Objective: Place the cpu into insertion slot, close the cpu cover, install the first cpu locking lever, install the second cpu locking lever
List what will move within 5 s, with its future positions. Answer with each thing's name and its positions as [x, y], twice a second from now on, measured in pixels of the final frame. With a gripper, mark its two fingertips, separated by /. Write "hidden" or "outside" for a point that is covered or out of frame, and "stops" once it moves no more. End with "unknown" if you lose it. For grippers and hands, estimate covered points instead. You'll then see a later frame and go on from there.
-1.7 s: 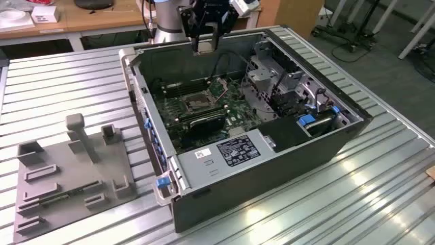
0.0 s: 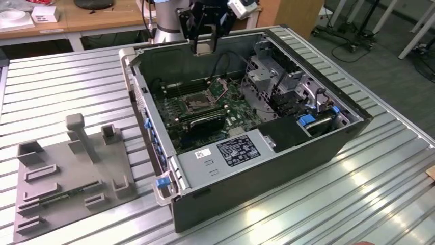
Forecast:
silver square cpu: [203, 49] [203, 50] [203, 50] [203, 51] [203, 52] [203, 53] [203, 54] [203, 54] [203, 55] [203, 57] [203, 59]
gripper: [211, 53]/[195, 56] [211, 54]/[195, 56] [211, 54]/[195, 57] [211, 55]/[195, 58] [211, 57]/[194, 60] [211, 58]/[194, 61] [211, 58]/[194, 61] [211, 58]/[194, 61] [211, 59]/[194, 62] stops

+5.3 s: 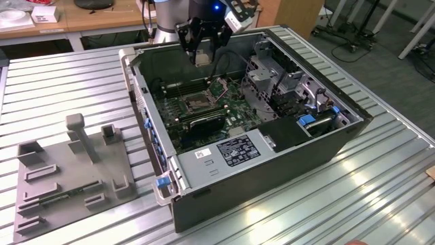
silver square cpu: [203, 60] [202, 62] [202, 64] [202, 65] [202, 65] [201, 67] [201, 68] [201, 70] [201, 71] stops
gripper: [210, 63]/[194, 66] [210, 65]/[194, 68] [209, 68]/[194, 71] [209, 68]/[194, 71] [209, 68]/[193, 71] [209, 70]/[193, 73] [209, 71]/[193, 75] [209, 71]/[193, 75] [209, 73]/[193, 76] stops

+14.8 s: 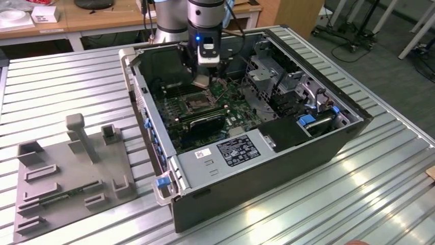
gripper: [211, 87]/[197, 82] [211, 89]/[198, 83] [211, 90]/[198, 83] [211, 91]/[199, 83] [211, 91]/[200, 83] [211, 91]/[199, 83] [207, 93]/[196, 84] [207, 94]/[197, 85] [207, 95]/[198, 86] stops

